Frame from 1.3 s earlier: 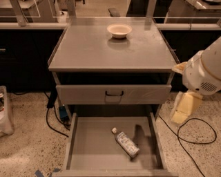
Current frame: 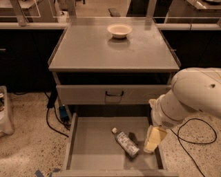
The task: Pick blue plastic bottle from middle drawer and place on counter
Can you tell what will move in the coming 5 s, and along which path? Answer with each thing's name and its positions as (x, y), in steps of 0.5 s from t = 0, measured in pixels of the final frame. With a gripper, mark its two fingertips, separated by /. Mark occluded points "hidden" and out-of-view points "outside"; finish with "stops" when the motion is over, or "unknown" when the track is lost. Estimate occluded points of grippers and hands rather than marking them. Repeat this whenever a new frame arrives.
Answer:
robot gripper: (148, 151)/(150, 102) (138, 153)/(142, 107) (131, 155)/(135, 114) (127, 160)/(132, 121) (124, 164)/(130, 128) (121, 167)/(128, 132) (119, 165)/(127, 131) (118, 162)/(126, 130) (117, 161)/(126, 130) (117, 161)/(125, 131) (116, 163)/(125, 133)

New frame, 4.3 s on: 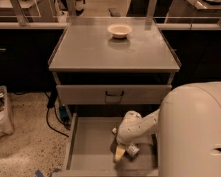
plastic bottle: (126, 143) (126, 143) (126, 144) (125, 148) (125, 149) (126, 148) (126, 148) (127, 145) (128, 141) (130, 134) (132, 123)
robot gripper: (117, 161)/(125, 130) (116, 163)/(125, 133) (116, 164)/(125, 135) (116, 160)/(123, 140) (117, 159)/(123, 141) (119, 154)/(123, 141) (119, 154)/(124, 142) (121, 152)/(125, 139) (122, 149)/(126, 135) (124, 143)/(128, 128) (125, 132)/(129, 117)

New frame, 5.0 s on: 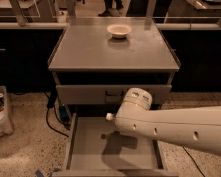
plastic bottle: (132, 123) hidden hidden hidden hidden hidden (116, 36) (113, 33) (112, 42) (112, 52) (113, 51)
robot gripper: (125, 132)/(129, 117) (122, 116)/(126, 99) (119, 100)/(123, 82) (117, 88)/(120, 69) (114, 76)/(117, 57) (112, 62)/(114, 43) (110, 48)/(111, 30) (108, 45)/(109, 28) (108, 54)/(109, 37) (108, 63)/(110, 47) (108, 62)/(110, 46)

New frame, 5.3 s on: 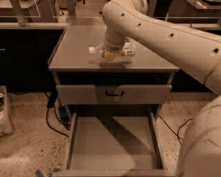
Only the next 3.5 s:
robot gripper: (109, 61)/(110, 45) (109, 61)/(111, 46) (109, 60)/(111, 45) (109, 60)/(111, 45) (109, 60)/(111, 45) (111, 66)/(113, 40) (111, 68)/(114, 39) (111, 65)/(113, 34)

